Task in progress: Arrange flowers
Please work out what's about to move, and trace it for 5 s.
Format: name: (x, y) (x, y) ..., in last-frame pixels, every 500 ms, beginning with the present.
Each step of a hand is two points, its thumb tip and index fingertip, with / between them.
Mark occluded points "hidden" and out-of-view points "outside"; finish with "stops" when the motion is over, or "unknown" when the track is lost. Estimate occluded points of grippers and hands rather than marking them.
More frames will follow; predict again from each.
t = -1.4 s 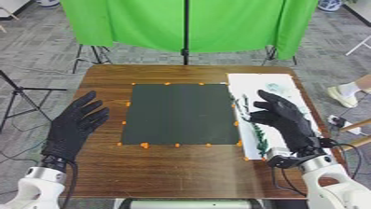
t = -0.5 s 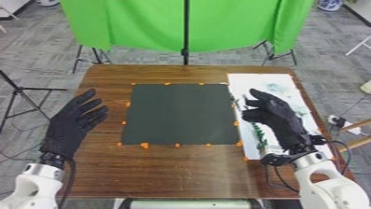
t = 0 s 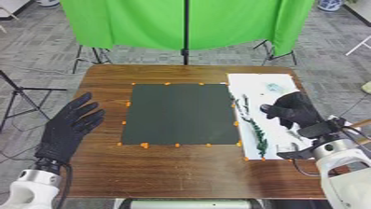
dense green leafy sprig: (260, 138) (259, 138) (259, 138) (259, 138) (250, 125) (241, 113) (218, 110) (173, 121) (147, 127) stops
left hand: (102, 120)/(104, 111) (102, 121)/(104, 113) (103, 122)/(105, 114) (103, 123)/(106, 115) (92, 124)/(95, 116) (81, 124)/(85, 116) (76, 125)/(80, 117) (79, 126)/(83, 119) (87, 125)/(90, 118) (94, 122)/(97, 115) (85, 126)/(89, 118)
right hand: (267, 117)/(261, 107) (264, 129)/(259, 120) (261, 141)/(256, 133) (259, 154)/(254, 145) (251, 138)/(246, 129) (243, 123)/(239, 113) (221, 119)/(216, 109) (176, 133)/(172, 124) (149, 141)/(144, 131) (148, 139)/(143, 126) (178, 106)/(168, 96)

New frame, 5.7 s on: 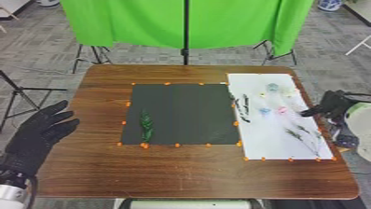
branched olive-green sprig: (305, 138) (306, 138) (306, 138) (277, 136) (229, 132) (181, 128) (180, 128) stops
left hand: (75, 128)/(79, 120) (75, 129)/(79, 121) (75, 129)/(79, 122) (77, 130)/(80, 122) (79, 130)/(82, 123) (81, 131)/(84, 123) (83, 131)/(86, 123) stops
right hand: (317, 119)/(300, 114) (316, 131)/(303, 126) (315, 143)/(306, 138) (286, 145)/(278, 140) (238, 141)/(230, 135) (190, 138)/(182, 130) (186, 139)/(178, 132) (182, 141)/(175, 134) (201, 130)/(193, 125) (235, 110)/(225, 107) (253, 101)/(242, 99)

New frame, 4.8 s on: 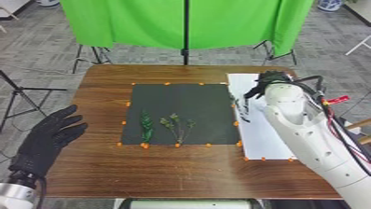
right hand: (256, 99)/(245, 97) (250, 104)/(239, 101) (245, 109)/(234, 106) (243, 109)/(234, 105) (245, 109)/(236, 106) (249, 110)/(239, 106) (253, 110)/(241, 107) (252, 111)/(239, 109) (249, 112)/(239, 110) (247, 114)/(239, 111) (246, 116)/(240, 113)

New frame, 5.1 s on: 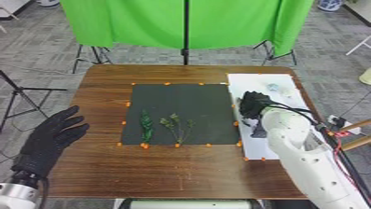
dark forked sprig: (245, 113) (239, 118) (230, 118) (220, 122) (211, 126) (208, 127) stops
light blue flower: hidden hidden hidden hidden (269, 111) (269, 111) (269, 111) (269, 111) (269, 111) (265, 109) (236, 102)
left hand: (85, 133)/(89, 125) (85, 133)/(89, 125) (85, 133)/(89, 125) (86, 133)/(90, 125) (86, 133)/(90, 125) (86, 134)/(90, 126) (86, 134)/(89, 126) (85, 134)/(89, 126) (85, 134)/(89, 125) (84, 133)/(88, 125) (78, 130)/(82, 122)
right hand: (246, 117)/(241, 113) (244, 122)/(238, 117) (241, 122)/(233, 110) (228, 131)/(222, 120) (216, 140)/(211, 131) (226, 137)/(220, 127) (250, 127)/(243, 115) (269, 120)/(261, 107) (272, 128)/(265, 115) (266, 125)/(263, 111) (239, 119)/(234, 103)

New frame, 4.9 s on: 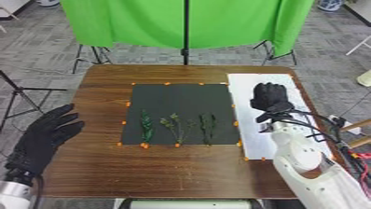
light blue flower: (253, 102) (167, 103) (135, 115) (129, 126) stops
pink flower: hidden (282, 110) (282, 110) (282, 110) (282, 110) hidden (282, 110) hidden (282, 110) (243, 99) (204, 89)
left hand: (80, 130)/(84, 122) (68, 129)/(72, 121) (71, 126)/(75, 119) (78, 125)/(82, 117) (81, 125)/(84, 117) (76, 132)/(79, 124) (77, 131)/(79, 124) (76, 131)/(79, 123) (77, 131)/(81, 122) stops
right hand: (257, 120)/(252, 103) (170, 112)/(165, 101) (138, 120)/(131, 109) (131, 127)/(122, 115) (130, 125)/(122, 111) (181, 75)/(180, 56) (288, 93)/(282, 80) (284, 123)/(277, 111) (285, 123)/(279, 111) (246, 111)/(240, 99) (207, 99)/(201, 87)

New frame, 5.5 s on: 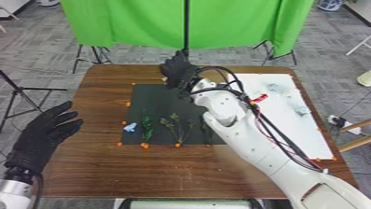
pink flower: (165, 79) (143, 96) (142, 98) (142, 98) (144, 104) (146, 108) stops
pale blue flower with green base: (302, 111) (302, 111) (302, 111) (302, 111) (302, 111) (302, 111) (302, 111) (303, 111) (303, 111) (282, 103) (254, 94)
left hand: (79, 128)/(82, 120) (85, 125)/(89, 117) (91, 117)/(94, 109) (93, 115)/(97, 107) (93, 115)/(97, 107) (89, 121)/(93, 113) (86, 126)/(90, 118) (86, 128)/(90, 120) (86, 130)/(89, 122) stops
right hand: (168, 87)/(162, 75) (146, 102)/(140, 92) (144, 104)/(138, 92) (144, 104)/(138, 91) (142, 105)/(135, 90) (163, 84)/(158, 64) (205, 82)/(201, 62) (251, 103)/(246, 88) (297, 125)/(292, 114) (283, 118)/(280, 107) (255, 103)/(254, 91)

